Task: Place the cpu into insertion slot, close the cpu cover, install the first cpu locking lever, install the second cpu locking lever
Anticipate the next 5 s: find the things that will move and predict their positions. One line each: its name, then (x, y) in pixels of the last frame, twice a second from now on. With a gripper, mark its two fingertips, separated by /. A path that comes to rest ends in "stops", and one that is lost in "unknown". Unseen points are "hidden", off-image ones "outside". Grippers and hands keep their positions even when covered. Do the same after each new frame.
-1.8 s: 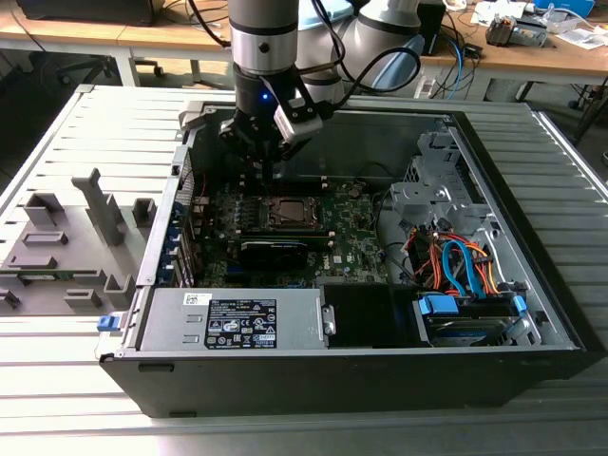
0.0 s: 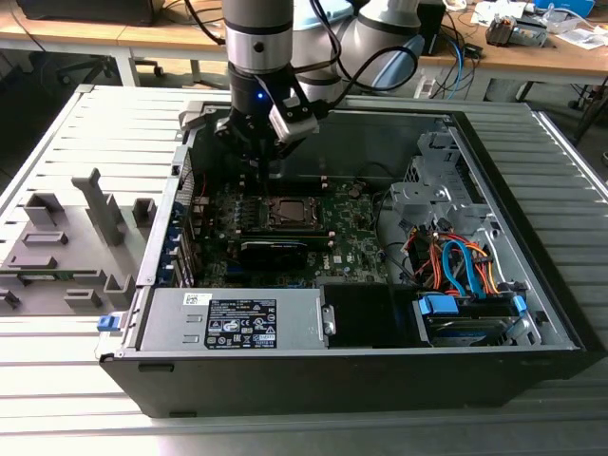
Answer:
gripper: (264, 178)/(263, 178) (261, 177)/(260, 177) (258, 174)/(257, 174) (254, 172)/(254, 172) stops

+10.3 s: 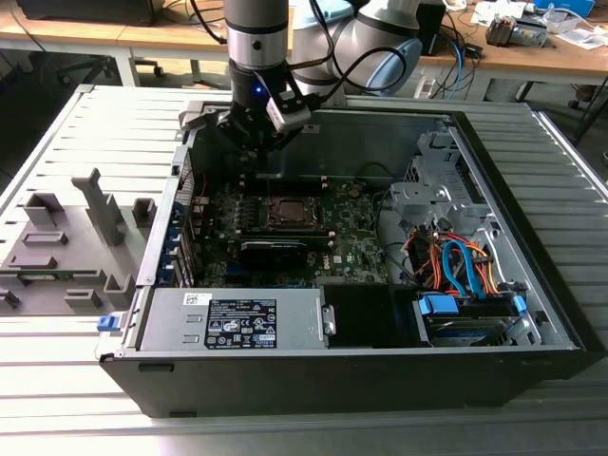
metal cpu locking lever: (268, 183) (269, 183) (269, 183) (270, 183) (270, 183) (272, 184) (276, 185) (279, 185) (282, 186) stops

